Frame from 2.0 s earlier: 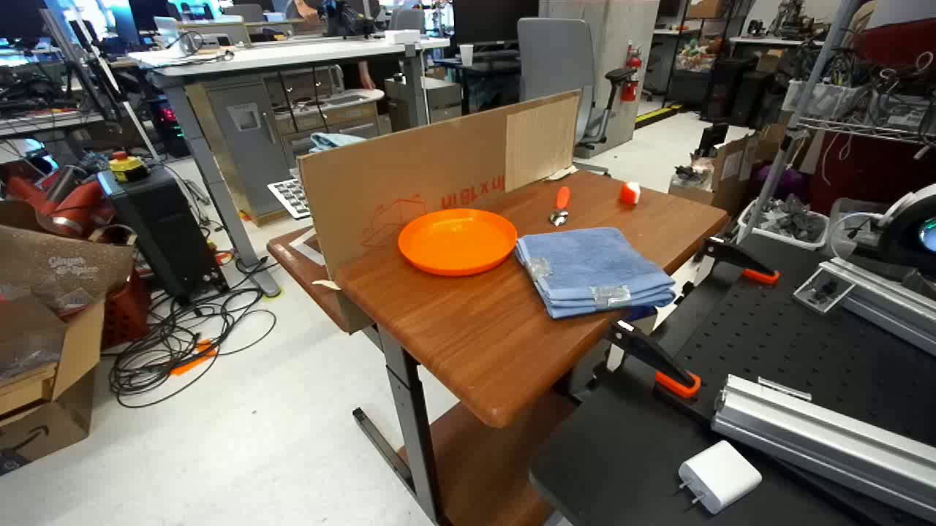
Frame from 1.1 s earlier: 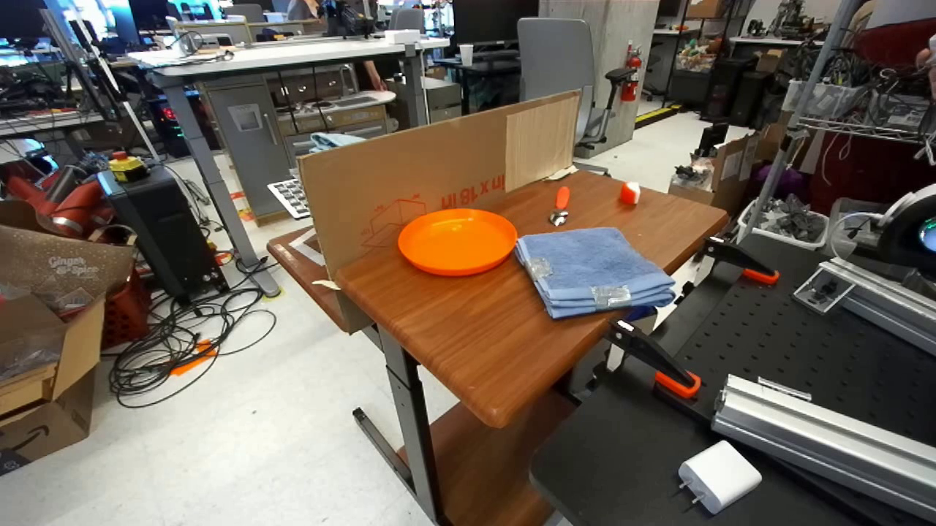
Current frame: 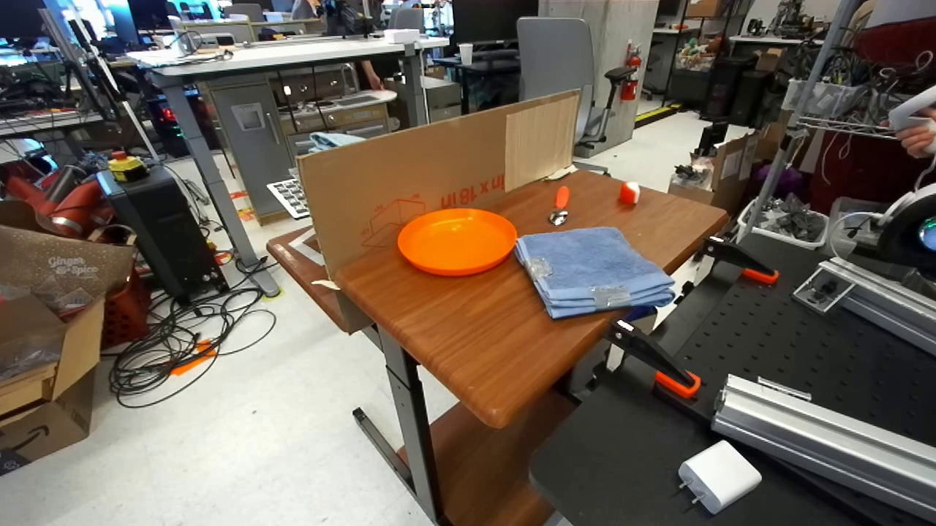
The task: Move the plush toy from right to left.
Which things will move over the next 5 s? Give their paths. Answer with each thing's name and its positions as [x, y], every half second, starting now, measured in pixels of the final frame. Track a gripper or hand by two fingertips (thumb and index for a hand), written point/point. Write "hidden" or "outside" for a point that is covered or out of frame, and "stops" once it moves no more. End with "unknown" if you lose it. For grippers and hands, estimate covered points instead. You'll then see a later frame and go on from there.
red and white plush toy: [629, 194] [629, 194] [629, 194] [629, 194] [629, 194] [629, 194] [629, 194] [630, 194] [633, 193] [626, 167] [626, 146]
human hand on the left: outside outside outside outside outside [178, 26]/[190, 34] [184, 25]/[199, 36] [186, 25]/[203, 37] [189, 24]/[207, 37] stops
human hand on the right: [917, 114]/[898, 136] [906, 154]/[889, 175] [902, 177]/[886, 197] outside outside outside outside outside outside outside outside
gripper: outside outside [700, 45]/[647, 29] [686, 107]/[636, 96] [677, 145]/[629, 138] [665, 173]/[620, 168] [659, 184]/[614, 182] [652, 193]/[619, 195] [638, 191]/[623, 192] [628, 169]/[612, 168] [627, 147]/[609, 147]

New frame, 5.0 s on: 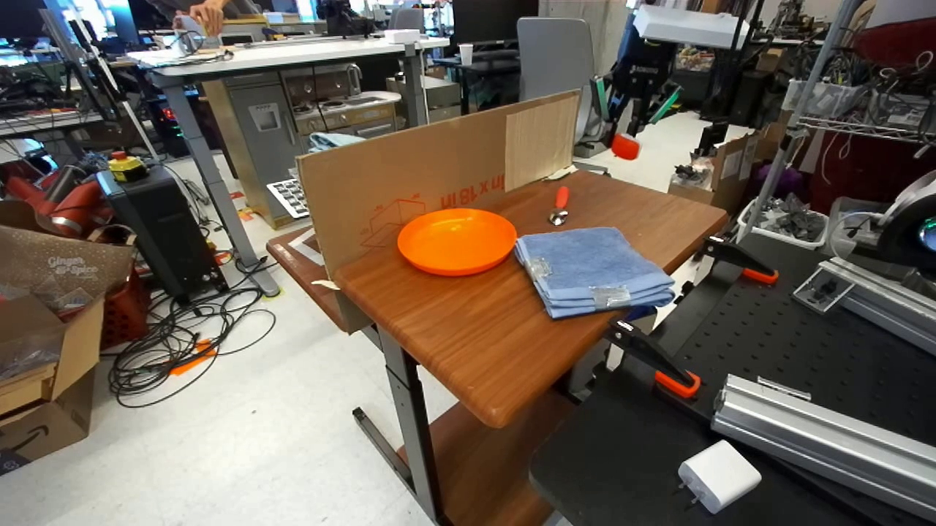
red and white plush toy: [626, 146] [617, 174] [594, 193] [563, 219] [524, 239] [496, 263] [487, 279] [487, 288] stops
human hand on the right: outside outside [880, 224]/[860, 237] [874, 248]/[854, 261] [871, 254]/[858, 264] [875, 263]/[861, 269] outside outside outside outside outside
gripper: [627, 147]/[609, 147] [614, 172]/[595, 173] [591, 190]/[570, 192] [562, 215]/[541, 219] [521, 232]/[500, 235] [499, 260]/[477, 264] [492, 273]/[471, 278] [495, 279]/[468, 287] [507, 266]/[448, 281] [494, 254]/[431, 267] [494, 248]/[429, 262]

